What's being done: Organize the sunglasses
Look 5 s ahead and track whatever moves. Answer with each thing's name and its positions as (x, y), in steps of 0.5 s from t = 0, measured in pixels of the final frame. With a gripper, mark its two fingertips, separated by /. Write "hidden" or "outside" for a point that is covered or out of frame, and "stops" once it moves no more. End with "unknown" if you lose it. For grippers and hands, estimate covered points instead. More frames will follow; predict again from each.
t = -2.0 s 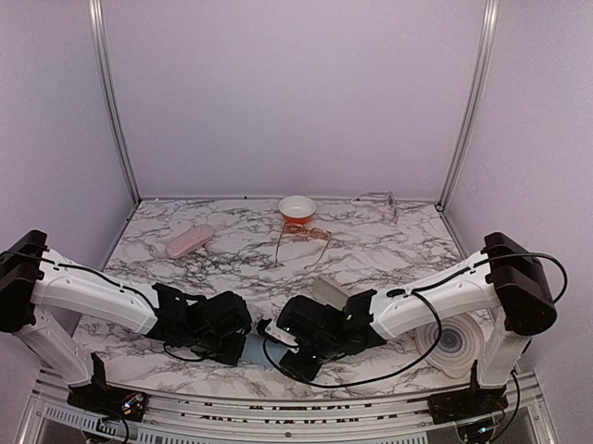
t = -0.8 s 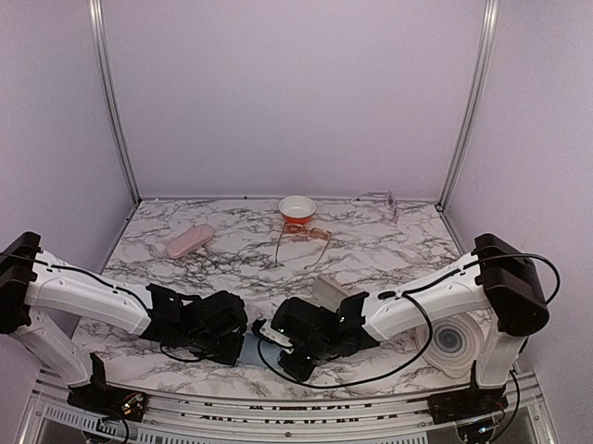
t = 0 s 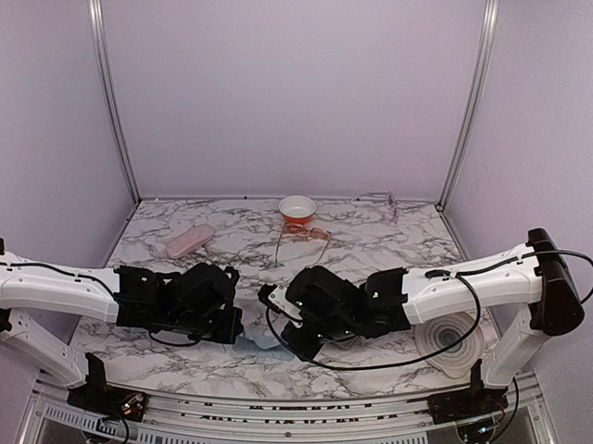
light blue cleaning cloth: (265, 342) (263, 318) (266, 295) (266, 319) (266, 338) (267, 346) stops
robot's left gripper: (241, 330)/(241, 330) (236, 304)/(236, 304) (240, 287)/(240, 287) (237, 322)/(237, 322) (236, 341)/(236, 341) (235, 354)/(235, 354) (245, 344)/(245, 344) stops
robot's right gripper: (284, 337)/(284, 337) (291, 316)/(291, 316) (288, 286)/(288, 286) (296, 327)/(296, 327) (287, 346)/(287, 346) (294, 360)/(294, 360) (300, 361)/(300, 361) (299, 353)/(299, 353) stops

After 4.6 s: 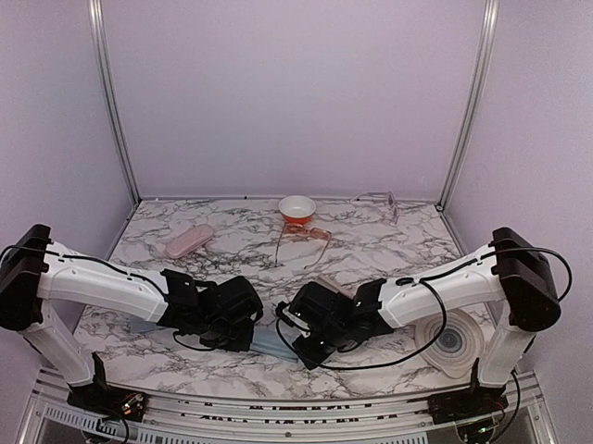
robot's left gripper: (243, 341)/(243, 341) (241, 340)/(241, 340) (241, 339)/(242, 339) (240, 335)/(245, 335) (238, 324)/(245, 325) (214, 322)/(226, 325) (207, 329)/(219, 333) (208, 329)/(220, 332) (209, 329)/(220, 332) (210, 331)/(222, 334) (220, 335)/(231, 339)
robot's right gripper: (300, 353)/(300, 353) (298, 350)/(298, 350) (297, 352)/(300, 350) (299, 346)/(303, 343) (295, 333)/(301, 329) (280, 344)/(286, 338) (274, 357)/(281, 350) (276, 358)/(283, 351) (277, 354)/(285, 347) (281, 345)/(288, 339) (275, 335)/(285, 328)

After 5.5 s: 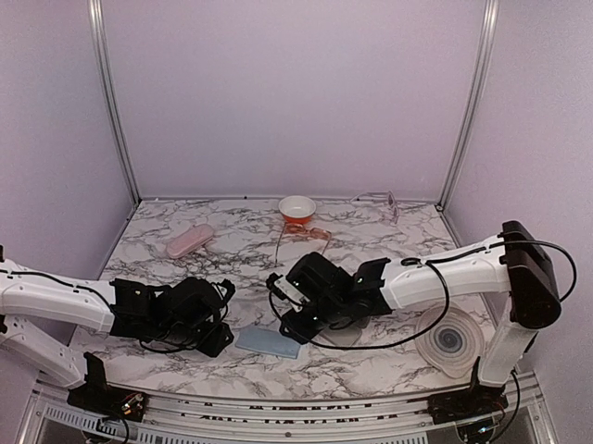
light blue cleaning cloth: (269, 342) (269, 342) (269, 342) (275, 344) (292, 354) (308, 363) (316, 368) (317, 369) stops
robot's left gripper: (221, 335)/(232, 340) (219, 326)/(231, 332) (215, 323)/(228, 330) (216, 324)/(230, 334) (241, 355)/(251, 375) (264, 371)/(265, 392) (283, 376)/(281, 387) (288, 373)/(286, 383) (289, 373)/(288, 381) (294, 371)/(293, 378) (295, 373)/(295, 376)
robot's right gripper: (281, 333)/(290, 327) (286, 357)/(292, 349) (291, 356)/(294, 353) (298, 357)/(299, 356) (318, 372)/(318, 372) (335, 380)/(335, 380) (343, 383)/(344, 382) stops

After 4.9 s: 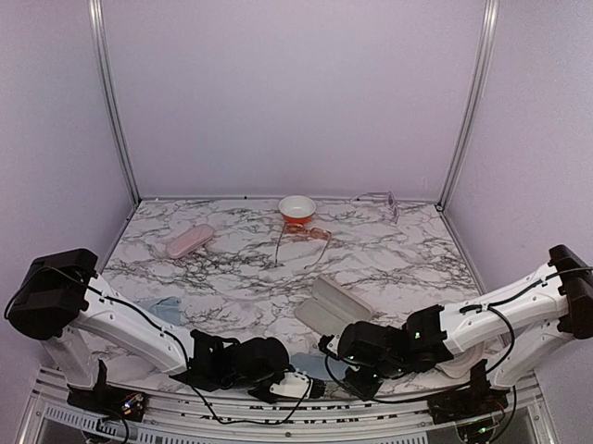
light blue cleaning cloth: (321, 368) (323, 367) (327, 364) (336, 357) (340, 336) (343, 323) (346, 312) (347, 308) (345, 311) (342, 316) (338, 320)
robot's left gripper: (295, 372)/(294, 377) (296, 373)/(296, 373) (301, 362)/(301, 362) (305, 341)/(305, 341) (313, 311)/(313, 311) (319, 292)/(319, 292) (320, 286)/(320, 286) (321, 284)/(321, 284) (319, 287)/(319, 287) (314, 293)/(314, 293) (309, 301)/(309, 301)
robot's right gripper: (347, 382)/(347, 382) (348, 381)/(348, 380) (353, 375)/(353, 374) (354, 361)/(354, 361) (358, 338)/(359, 338) (365, 325)/(365, 325) (367, 315)/(367, 315) (369, 312)/(369, 312) (367, 318)/(367, 318) (362, 325)/(362, 325) (358, 333)/(359, 333)

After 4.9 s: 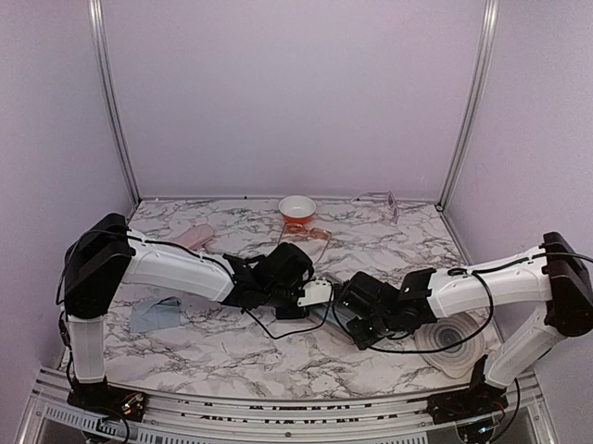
robot's left gripper: (310, 299)/(310, 299) (307, 305)/(307, 305) (307, 305)/(307, 305) (303, 302)/(304, 307) (301, 302)/(302, 312) (289, 299)/(292, 309) (271, 283)/(278, 293) (235, 289)/(244, 299) stops
robot's right gripper: (359, 332)/(359, 332) (356, 337)/(357, 337) (355, 338)/(356, 338) (350, 342)/(356, 339) (349, 345)/(360, 338) (326, 330)/(339, 321) (326, 327)/(335, 321) (312, 317)/(320, 312) (308, 317)/(315, 313) (308, 318)/(315, 313) (314, 315)/(318, 312)

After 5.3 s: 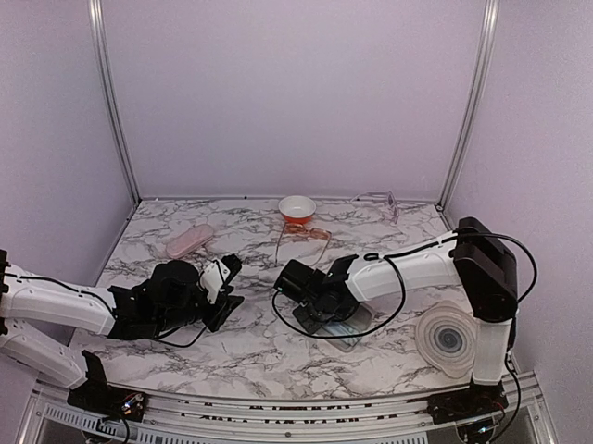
robot's left gripper: (232, 290)/(242, 299) (232, 291)/(242, 300) (232, 291)/(242, 300) (232, 291)/(242, 300) (221, 281)/(249, 306) (198, 265)/(233, 281) (195, 260)/(230, 271) stops
robot's right gripper: (315, 314)/(315, 314) (308, 316)/(308, 316) (305, 318)/(309, 315) (303, 309)/(309, 304) (292, 261)/(304, 253) (354, 201)/(368, 197) (387, 191)/(399, 191) (388, 199)/(398, 200) (394, 211)/(401, 212) stops

